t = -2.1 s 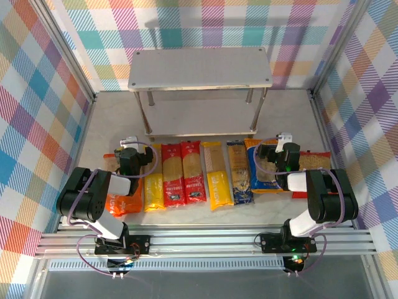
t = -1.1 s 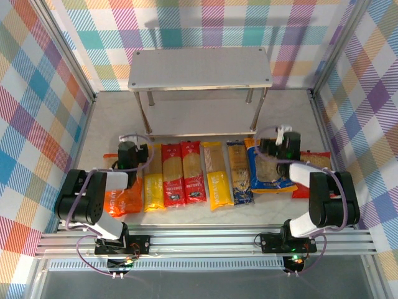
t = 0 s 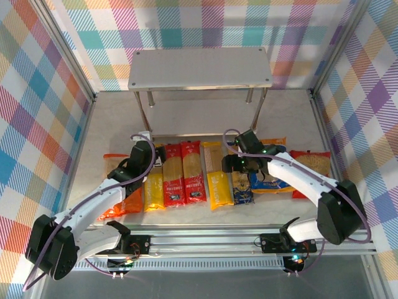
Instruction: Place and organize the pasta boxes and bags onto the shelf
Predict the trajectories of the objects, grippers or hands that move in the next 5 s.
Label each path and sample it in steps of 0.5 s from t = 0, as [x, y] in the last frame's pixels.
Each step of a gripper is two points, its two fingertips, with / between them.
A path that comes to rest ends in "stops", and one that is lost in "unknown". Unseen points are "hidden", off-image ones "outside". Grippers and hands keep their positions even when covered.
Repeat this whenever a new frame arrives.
dark blue spaghetti bag: [240, 173] [240, 173] [240, 172] [240, 171] [241, 167] [234, 137] [235, 120] [234, 116] stops
robot's left gripper: [145, 150]/[160, 148] [147, 152]/[162, 150] [147, 152]/[162, 150] [147, 152]/[162, 150] [146, 152]/[162, 151] [147, 153]/[162, 151] [146, 153]/[161, 151] [146, 155]/[161, 153] [146, 155]/[161, 153] [146, 156]/[161, 154] [145, 160]/[160, 159]
robot's right gripper: [226, 166]/[243, 166] [228, 172]/[247, 172] [230, 175]/[250, 174] [235, 175]/[243, 175] [237, 172]/[243, 172] [231, 140]/[237, 139] [233, 122]/[238, 121] [232, 117]/[237, 117] [228, 116]/[239, 115] [228, 118]/[245, 117] [229, 128]/[247, 127]

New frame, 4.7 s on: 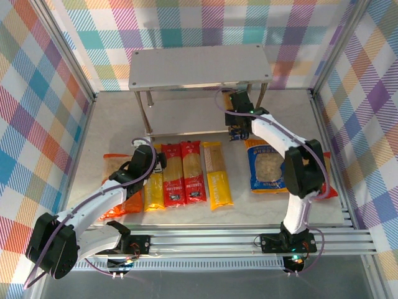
yellow spaghetti bag: [217, 174] [217, 174] [217, 174] [217, 174] [216, 173] [216, 172] [216, 170] [216, 161] [214, 136] [213, 120] [213, 117]
robot's left gripper: [146, 157]/[161, 155] [145, 162]/[160, 160] [146, 165]/[161, 163] [145, 166]/[161, 164] stops
robot's right gripper: [232, 117]/[249, 116] [217, 158]/[235, 155] [209, 178]/[228, 175] [206, 181]/[226, 177] [210, 182]/[224, 179] [214, 178]/[216, 177] [214, 177]/[217, 177] [213, 169]/[216, 169] [210, 135]/[213, 134] [212, 125]/[215, 124] [213, 121]/[215, 120]

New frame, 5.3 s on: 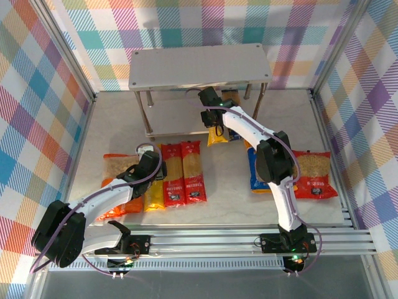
yellow spaghetti bag: [154, 178] [154, 178] [154, 178] [154, 178] [154, 178] [154, 178] [154, 177] [154, 177] [154, 177] [153, 178] [158, 162]
robot's left gripper: [146, 168]/[161, 166] [146, 168]/[161, 167] [145, 169]/[160, 167] [142, 174]/[157, 172] [146, 176]/[162, 172] [146, 177]/[163, 172] [144, 177]/[160, 173] [149, 176]/[156, 173] [149, 177]/[155, 176] [150, 174]/[151, 174] [155, 158]/[156, 158]
robot's right gripper: [211, 120]/[216, 119] [209, 118]/[220, 116] [205, 118]/[222, 116] [211, 124]/[230, 122] [216, 138]/[236, 136] [217, 140]/[237, 139] stops

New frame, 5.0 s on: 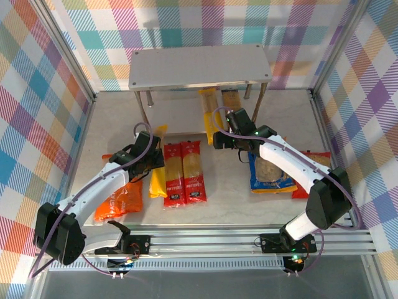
yellow spaghetti bag: [158, 162] [164, 141] [164, 127] [164, 115] [165, 114] stops
robot's left gripper: [155, 158]/[156, 158] [162, 137]/[163, 137] [162, 112]/[163, 112] [163, 110]/[164, 110] [162, 109]/[167, 108] [159, 113]/[170, 113] [164, 120]/[164, 120] [163, 143]/[163, 143] [162, 145]/[162, 145] [156, 141]/[156, 141] [148, 143]/[155, 143]

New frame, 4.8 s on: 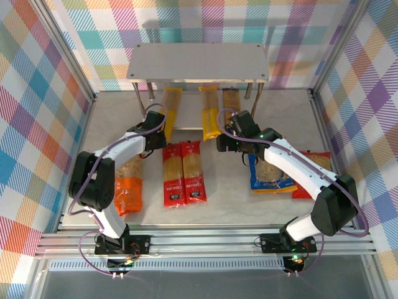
red spaghetti bag: [173, 175] [173, 175] [173, 175] [173, 175] [173, 175] [176, 173] [177, 171] [172, 176] [170, 161] [182, 130] [182, 120]
robot's left gripper: [155, 142]/[156, 142] [152, 157]/[162, 156] [157, 173]/[173, 170] [163, 178]/[180, 175] [165, 178]/[182, 176] [174, 174]/[181, 174] [177, 172]/[181, 171] [170, 176]/[174, 176] [168, 161]/[172, 161] [180, 131]/[183, 131] [180, 117]/[183, 117]

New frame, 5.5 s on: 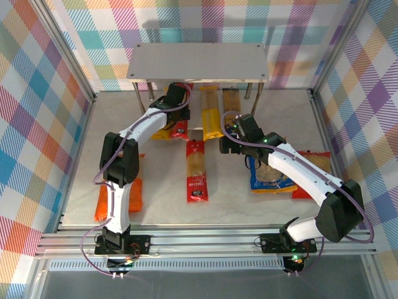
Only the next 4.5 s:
robot's left gripper: [181, 112]/[183, 112] [180, 110]/[183, 110] [174, 110]/[184, 110] [171, 114]/[182, 113] [175, 114]/[179, 113] [177, 114]/[181, 113] [175, 115]/[184, 113] [168, 117]/[180, 115] [148, 126]/[163, 125] [139, 144]/[155, 142]
robot's right gripper: [224, 144]/[246, 143] [225, 144]/[246, 143] [225, 144]/[246, 143] [225, 144]/[247, 143] [225, 144]/[247, 143] [226, 144]/[248, 143] [226, 145]/[248, 144] [226, 145]/[248, 144] [210, 161]/[231, 158] [188, 176]/[209, 173]

